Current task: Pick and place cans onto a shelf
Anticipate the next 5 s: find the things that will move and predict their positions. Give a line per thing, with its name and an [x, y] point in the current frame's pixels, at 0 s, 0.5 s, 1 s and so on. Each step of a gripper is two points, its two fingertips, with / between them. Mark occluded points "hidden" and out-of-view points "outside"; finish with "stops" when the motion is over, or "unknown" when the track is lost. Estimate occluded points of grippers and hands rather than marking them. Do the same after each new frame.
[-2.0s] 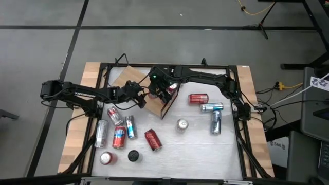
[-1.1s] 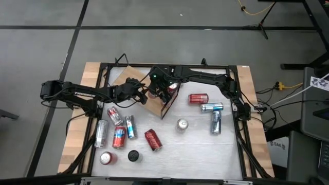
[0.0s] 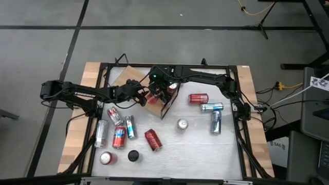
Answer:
robot's left gripper: [146, 87]/[149, 91] [146, 87]/[150, 91] [147, 87]/[151, 91] [147, 87]/[151, 91] [147, 87]/[151, 91] [150, 85]/[153, 89] [150, 85]/[153, 89] [150, 86]/[155, 92] [150, 85]/[156, 94] stops
robot's right gripper: [156, 96]/[150, 84] [155, 91]/[150, 80] [155, 91]/[150, 79] [155, 91]/[150, 80] [156, 92]/[150, 81] [158, 88]/[153, 75] [175, 86]/[174, 71] [185, 90]/[187, 76] [189, 94]/[192, 81] [186, 98]/[188, 85] [181, 105]/[182, 93]

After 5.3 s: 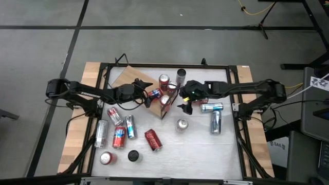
robot's right gripper: [177, 106]/[179, 94] [174, 107]/[178, 96] [172, 102]/[178, 91] [173, 100]/[179, 90] [170, 106]/[175, 95] [171, 99]/[178, 89] [170, 105]/[175, 95] [169, 105]/[175, 96] [169, 102]/[175, 93] [170, 100]/[178, 91] [172, 95]/[180, 87]

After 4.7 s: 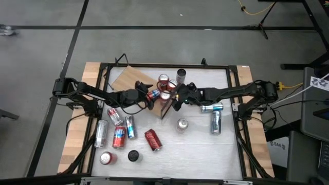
red can with blue and white label: [153, 95] [153, 95] [152, 95] [152, 94] [152, 93] [151, 90] [148, 85] [145, 79] [145, 78] [150, 85] [151, 90]
robot's left gripper: [154, 87]/[160, 97] [154, 87]/[160, 97] [149, 87]/[155, 97] [145, 91]/[152, 101] [145, 91]/[151, 99] [144, 89]/[149, 96] [139, 84]/[145, 90] [136, 78]/[143, 84] [140, 76]/[146, 84] [145, 84]/[149, 93] [146, 87]/[149, 97]
robot's right gripper: [171, 98]/[179, 89] [172, 96]/[180, 87] [172, 99]/[180, 90] [174, 101]/[182, 92] [177, 98]/[184, 89] [176, 91]/[183, 81] [172, 90]/[177, 79] [171, 72]/[176, 64] [168, 67]/[172, 63] [164, 78]/[166, 79] [162, 85]/[164, 85]

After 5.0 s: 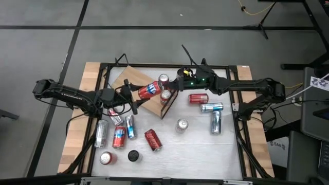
red can with blue and white label: [151, 90] [153, 95] [154, 97] stops
robot's left gripper: [146, 87]/[149, 97] [149, 91]/[152, 101] [150, 93]/[152, 103] [150, 93]/[152, 103] [151, 96]/[153, 106] [151, 95]/[154, 106] [151, 95]/[154, 106] [150, 94]/[152, 105] [149, 93]/[151, 105] [149, 91]/[151, 103] [146, 87]/[151, 100]
robot's right gripper: [162, 85]/[164, 85] [162, 88]/[165, 90] [162, 94]/[165, 96] [162, 93]/[165, 95] [157, 97]/[161, 100] stops

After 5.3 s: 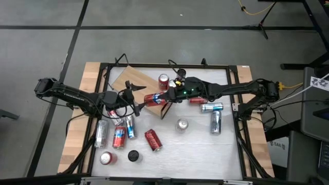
red can with blue and white label: [156, 100] [156, 95] [156, 90] [156, 88] [156, 92] [156, 95] [155, 97] [154, 100] stops
robot's left gripper: [147, 87]/[151, 100] [137, 82]/[143, 95] [136, 83]/[143, 95] [143, 90]/[149, 102] [147, 98]/[150, 110] [144, 95]/[148, 106] [143, 94]/[148, 105] [141, 94]/[146, 105] [139, 93]/[145, 104] [140, 91]/[146, 102] [141, 93]/[148, 103]
robot's right gripper: [158, 97]/[162, 99] [159, 93]/[162, 93] [159, 87]/[163, 82] [156, 93]/[159, 86] [158, 98]/[160, 90] [156, 100]/[158, 91] [156, 103]/[157, 94] [155, 105]/[157, 96] stops

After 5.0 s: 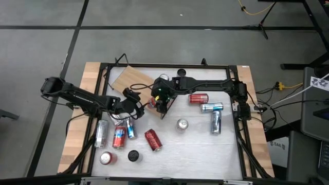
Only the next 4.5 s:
robot's left gripper: [141, 93]/[148, 103] [143, 95]/[149, 105] [143, 95]/[150, 105] [144, 96]/[150, 106] [144, 96]/[150, 106] [145, 98]/[150, 108] [146, 98]/[150, 108] [148, 99]/[152, 110] [150, 97]/[153, 108] [151, 97]/[154, 109]
robot's right gripper: [155, 106]/[156, 97] [155, 106]/[156, 97] [155, 106]/[156, 97] [154, 106]/[156, 97] [154, 108]/[156, 96] [155, 107]/[156, 96] [160, 102]/[161, 89] [176, 107]/[176, 93] [179, 113]/[178, 99] [177, 113]/[177, 100]

